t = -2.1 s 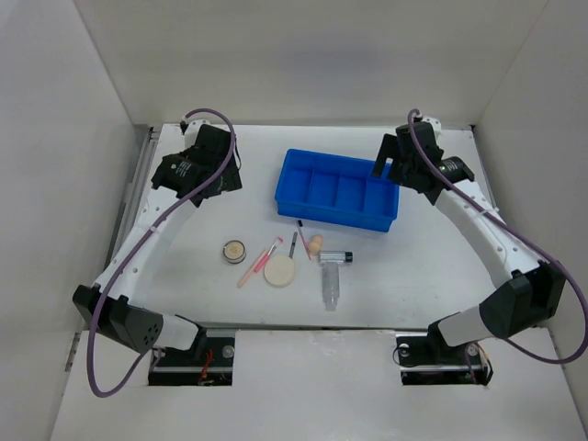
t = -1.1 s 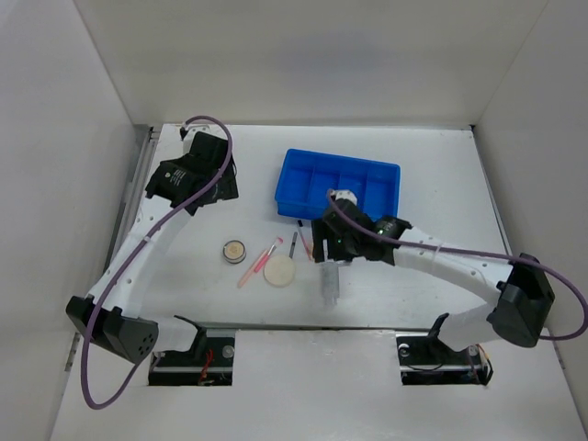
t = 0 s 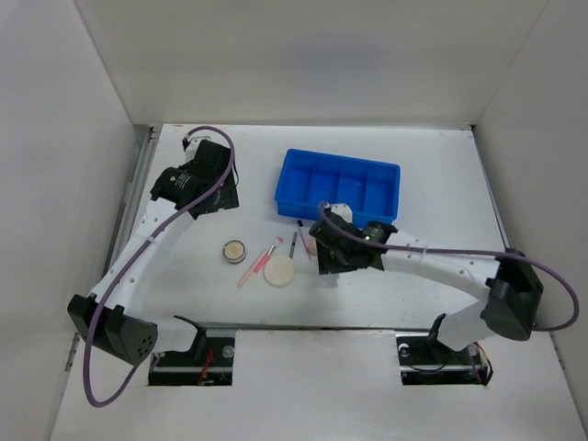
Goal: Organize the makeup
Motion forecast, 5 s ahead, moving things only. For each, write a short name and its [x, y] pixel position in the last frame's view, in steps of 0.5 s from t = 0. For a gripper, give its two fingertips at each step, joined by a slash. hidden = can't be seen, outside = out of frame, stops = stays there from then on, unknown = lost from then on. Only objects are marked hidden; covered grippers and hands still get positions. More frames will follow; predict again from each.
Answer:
clear plastic bottle: [331, 265] [333, 182] [327, 181] [325, 190] stops
round powder jar: [234, 251] [234, 251] [234, 251] [234, 251] [234, 251] [234, 251] [238, 231] [261, 188] [292, 177] [297, 186] [297, 186]
robot's left gripper: [185, 208]/[224, 201] [184, 209]/[223, 203] [183, 212]/[222, 206] [191, 222]/[229, 217] [218, 248]/[252, 242] [223, 256]/[248, 249] [224, 252]/[243, 246] [252, 172]/[273, 167] [289, 176]/[308, 174] [283, 170]/[312, 167] [245, 165]/[278, 161]
robot's right gripper: [322, 267]/[336, 266] [328, 167]/[342, 170] [315, 174]/[338, 178] [325, 206]/[348, 208] [328, 220]/[356, 224] [331, 220]/[359, 224] [333, 215]/[362, 220] [352, 199]/[380, 208] [365, 204]/[394, 214] [359, 225]/[387, 233] [327, 256]/[353, 254]

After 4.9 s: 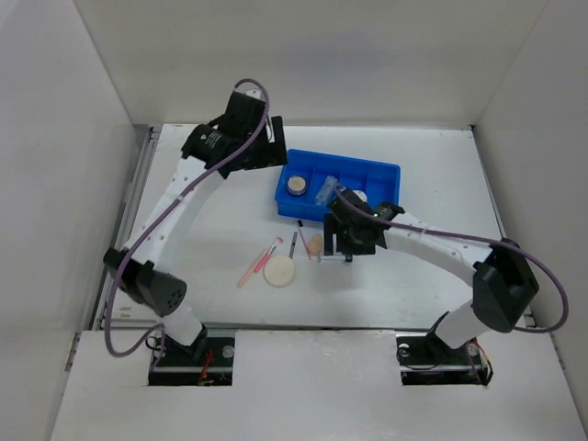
small clear vial with black cap: [335, 257] [335, 258] [336, 260] [335, 264] [330, 196] [316, 172] [318, 177] [318, 186] stops
robot's left gripper: [251, 163]/[283, 159] [233, 186]/[265, 183] [229, 186]/[262, 183] [228, 186]/[261, 184] [227, 182]/[260, 180] [221, 186]/[255, 184] stops
robot's right gripper: [328, 253]/[354, 252] [327, 255]/[350, 245] [324, 259]/[343, 246] [323, 263]/[333, 257] [318, 189]/[330, 188] [309, 168]/[320, 171] [313, 164]/[324, 168] [315, 165]/[336, 172] [313, 239]/[334, 239] [309, 248]/[323, 248] [329, 227]/[333, 228]

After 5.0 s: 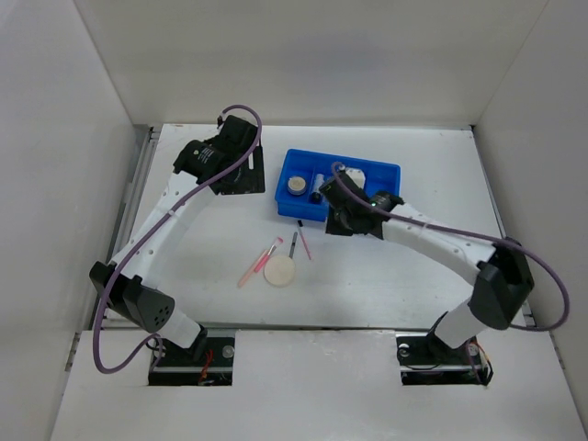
beige makeup sponge: hidden [352, 183] hidden [346, 196] [346, 196] [346, 196] hidden [346, 196] [346, 196] [350, 195] hidden
round cream powder puff: [279, 271] [279, 271] [279, 271] [279, 271] [278, 270] [279, 269] [290, 214] [363, 170] [356, 174] [353, 179] [354, 180]
robot's left gripper: [220, 189]/[254, 188] [221, 191]/[255, 191] [217, 200]/[251, 200] [212, 193]/[246, 191] [212, 193]/[246, 191] [212, 193]/[246, 191] [214, 192]/[248, 190] [215, 191]/[249, 189] [215, 191]/[249, 189] [215, 191]/[249, 189] [204, 210]/[238, 206]
robot's right gripper: [329, 227]/[333, 228] [350, 183]/[356, 185] [334, 185]/[352, 188] [283, 270]/[303, 263] [280, 276]/[293, 271] [288, 272]/[290, 271] [301, 218]/[302, 218] [369, 171]/[370, 171] [361, 175]/[363, 175] [356, 173]/[369, 174] [292, 242]/[303, 240]

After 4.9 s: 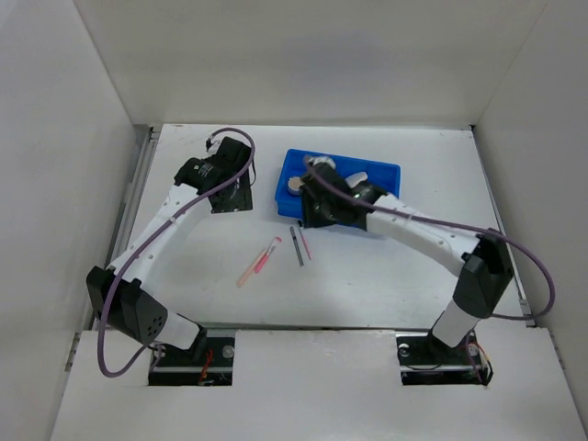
gray eyeliner pencil: [296, 246] [296, 246] [292, 246] hidden [379, 190] [381, 196] [382, 198] [382, 198] hidden [382, 198] [382, 198]
thin pink brush with black tip: [304, 240] [304, 240] [304, 240] [304, 240] [304, 240] [304, 240] [302, 240] [301, 244] hidden [382, 195] [379, 198]
robot's left gripper: [205, 209]/[238, 207] [201, 208]/[235, 202] [201, 206]/[235, 200] [203, 204]/[237, 197] [210, 206]/[244, 201] [211, 206]/[244, 201] [207, 204]/[240, 199] [206, 204]/[239, 198] [207, 204]/[240, 198] [208, 204]/[241, 198] [214, 225]/[241, 222]
robot's right gripper: [305, 220]/[315, 218] [291, 259]/[302, 256] [294, 255]/[295, 255] [349, 190]/[350, 190] [376, 190]/[387, 193] [335, 198]/[347, 198] [301, 255]/[309, 253] [302, 251]/[302, 251] [321, 240]/[321, 240] [384, 194]/[384, 194] [377, 177]/[390, 181]

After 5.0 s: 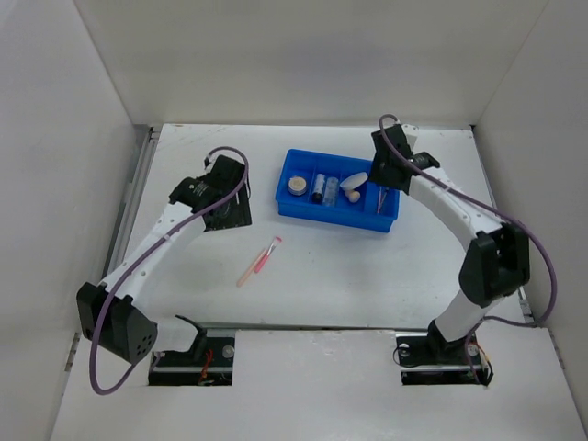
bright pink makeup brush: [267, 255] [267, 255] [267, 254] [267, 254] [266, 254] [266, 254] [266, 251] [294, 241] [361, 202] [388, 200] [389, 201]
peach makeup stick: [251, 268] [251, 268] [250, 267] [245, 261] [226, 225] [212, 209] [205, 202] [209, 201] [227, 199] [261, 187] [339, 174]
robot's left gripper: [214, 226]/[241, 222] [236, 258]/[254, 257] [241, 268]/[255, 267] [241, 268]/[247, 267] [233, 239]/[236, 238] [209, 216]/[213, 214] [207, 206]/[211, 205] [203, 203]/[207, 202] [223, 202]/[227, 201] [264, 191]/[268, 191] [336, 181]/[339, 181]
robot's right gripper: [377, 177]/[389, 181] [316, 223]/[324, 224] [312, 230]/[321, 231] [312, 230]/[321, 231] [276, 247]/[292, 247] [263, 254]/[279, 255] [259, 247]/[262, 247] [293, 242]/[293, 242] [379, 184]/[379, 184] [385, 178]/[399, 184] [437, 164]/[451, 177]

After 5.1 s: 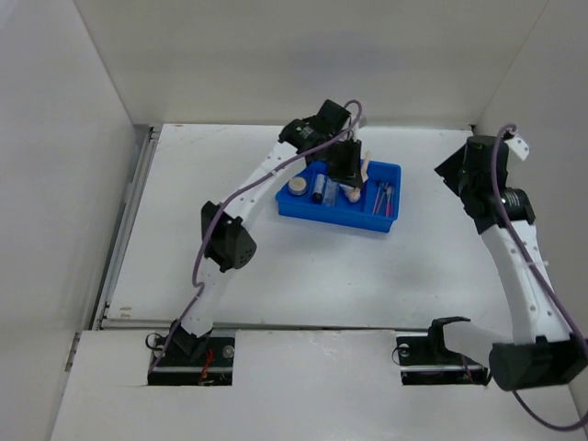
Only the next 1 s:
peach makeup stick: [364, 170] [378, 192] [370, 197]
robot's left gripper: [358, 185]/[361, 185] [380, 188]/[393, 185] [362, 177]/[390, 176]
robot's right gripper: [445, 164]/[459, 178] [457, 195]/[471, 211] [453, 194]/[478, 221]

